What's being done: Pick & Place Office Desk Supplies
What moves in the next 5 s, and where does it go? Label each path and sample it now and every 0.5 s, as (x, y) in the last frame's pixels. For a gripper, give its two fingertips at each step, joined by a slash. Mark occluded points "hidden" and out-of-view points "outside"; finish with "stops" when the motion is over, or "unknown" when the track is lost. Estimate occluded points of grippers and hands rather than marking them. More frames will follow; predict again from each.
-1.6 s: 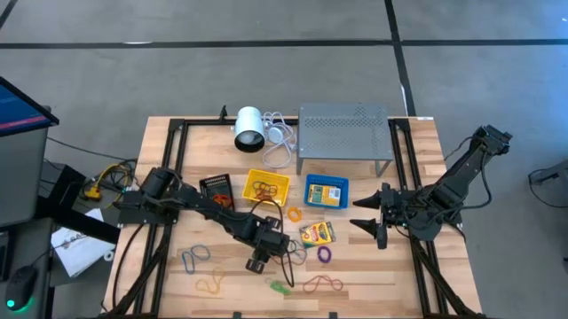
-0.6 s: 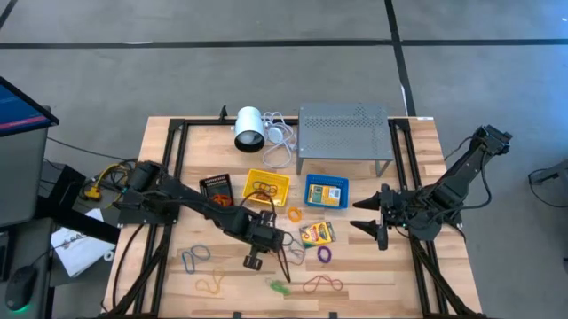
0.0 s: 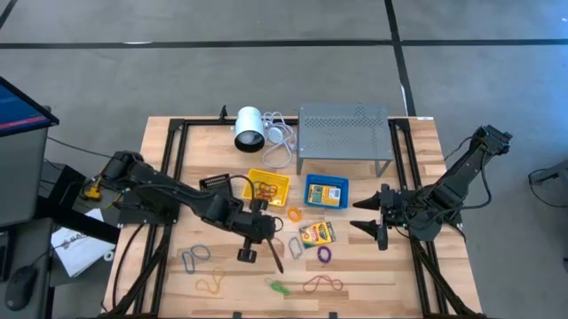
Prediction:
red rubber band: (276, 246) (270, 223) (264, 199) (263, 186) stops
robot's left gripper: (268, 237)/(268, 237) (269, 223)/(269, 223) (266, 196)/(266, 196) (260, 171)/(260, 171) (259, 173)/(259, 173) (260, 180)/(260, 180) (264, 185)/(264, 185) (266, 188)/(266, 189) (267, 184)/(268, 193) (269, 177)/(269, 187) (256, 183)/(254, 192)
robot's right gripper: (350, 222)/(353, 206) (350, 222)/(353, 206) (350, 222)/(353, 206) (350, 222)/(353, 206) (350, 222)/(353, 206) (350, 222)/(353, 206) (350, 222)/(353, 205) (350, 222)/(353, 205) (350, 222)/(353, 205) (339, 210)/(342, 195) (312, 205)/(318, 190)

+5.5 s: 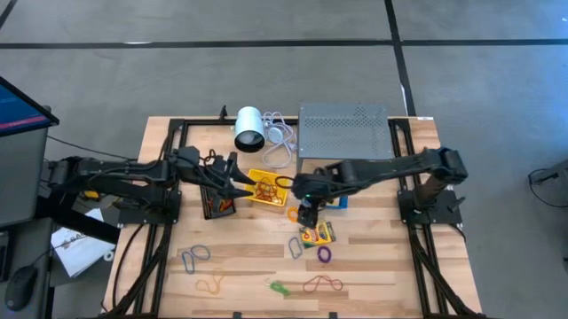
robot's left gripper: (257, 184)/(254, 193) (256, 186)/(254, 194) (256, 186)/(254, 195) (256, 186)/(254, 195) (256, 186)/(254, 195) (256, 186)/(254, 195) (256, 186)/(254, 195) (256, 186)/(254, 195) (256, 186)/(254, 195) (257, 187)/(255, 195) (268, 198)/(265, 205)
robot's right gripper: (299, 211)/(305, 196) (298, 213)/(302, 199) (297, 215)/(300, 201) (294, 215)/(296, 201) (293, 219)/(295, 204) (293, 220)/(295, 207) (293, 212)/(293, 212) (296, 214)/(296, 214) (294, 211)/(294, 211) (292, 202)/(292, 202) (280, 191)/(280, 191)

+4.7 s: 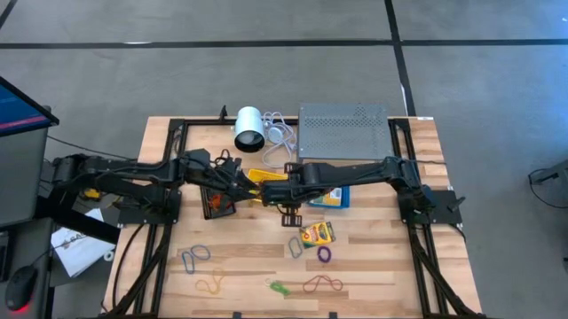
orange hair tie: hidden hidden hidden hidden hidden hidden hidden (261, 165) (251, 161) (223, 169) (214, 177)
robot's left gripper: (260, 189)/(258, 196) (270, 198)/(267, 205) (268, 173)/(265, 181) (267, 162)/(265, 168) (268, 166)/(264, 176) (269, 160)/(265, 171) (269, 167)/(269, 168) (269, 168)/(269, 169) (258, 158)/(257, 159) (224, 164)/(224, 165) (220, 174)/(220, 175)
robot's right gripper: (285, 196)/(285, 196) (279, 189)/(279, 189) (286, 174)/(286, 174) (277, 169)/(277, 169) (273, 165)/(273, 165) (267, 164)/(267, 164) (265, 163)/(265, 163) (265, 166)/(267, 155) (279, 164)/(285, 144) (323, 169)/(330, 153) (348, 179)/(352, 167)

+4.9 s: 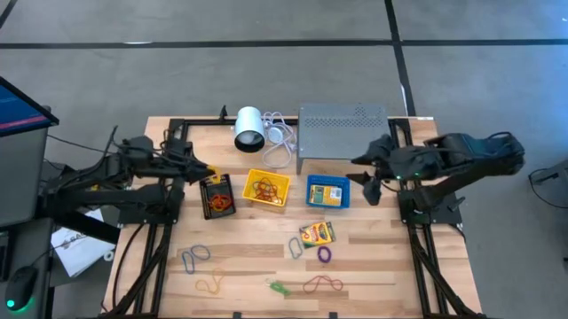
orange hair tie: (214, 175) (216, 186) (217, 192) (217, 191) hidden (213, 191) stops
robot's left gripper: (219, 171)/(219, 171) (220, 187)/(220, 188) (217, 190)/(217, 190) (215, 189)/(216, 190) (212, 191)/(216, 197) (213, 188)/(220, 196) (209, 212)/(212, 219) (207, 231)/(206, 240) (212, 246)/(208, 255) stops
robot's right gripper: (346, 175)/(351, 162) (346, 189)/(349, 178) (343, 193)/(347, 183) (342, 193)/(345, 184) (342, 194)/(345, 184) (341, 193)/(344, 183) stops

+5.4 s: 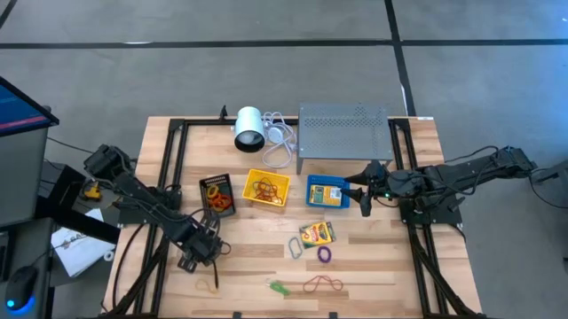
blue elastic band: hidden hidden hidden (223, 243) (239, 215) (254, 188) (260, 173) (260, 170) (259, 178) (263, 182) (263, 184)
robot's left gripper: (208, 245)/(203, 254) (205, 245)/(202, 250) (205, 251)/(205, 251) (223, 246)/(223, 246) (248, 213)/(248, 213) (257, 180)/(257, 180) (258, 163)/(258, 163) (261, 165)/(261, 165) (260, 171)/(260, 171) (260, 175)/(260, 175) (260, 176)/(261, 178)

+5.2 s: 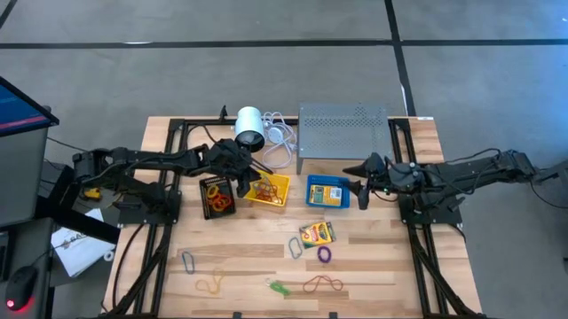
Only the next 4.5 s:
green rubber band: (279, 287) (279, 287) (279, 287) (279, 287) (279, 287) (279, 287) (279, 287) (280, 287) (283, 286) (282, 261)
robot's left gripper: (260, 176)/(261, 178) (264, 174)/(266, 182) (272, 207)/(270, 215) (273, 218)/(270, 227) (277, 247)/(270, 260) (273, 272)/(265, 284) (278, 279)/(272, 290) (279, 278)/(274, 287) (277, 281)/(277, 282) (279, 267)/(278, 267)
robot's right gripper: (338, 181)/(342, 171) (338, 185)/(342, 174) (338, 184)/(342, 174) (337, 183)/(341, 173) (331, 186)/(335, 176) (331, 193)/(334, 182) (334, 208)/(335, 196) stops

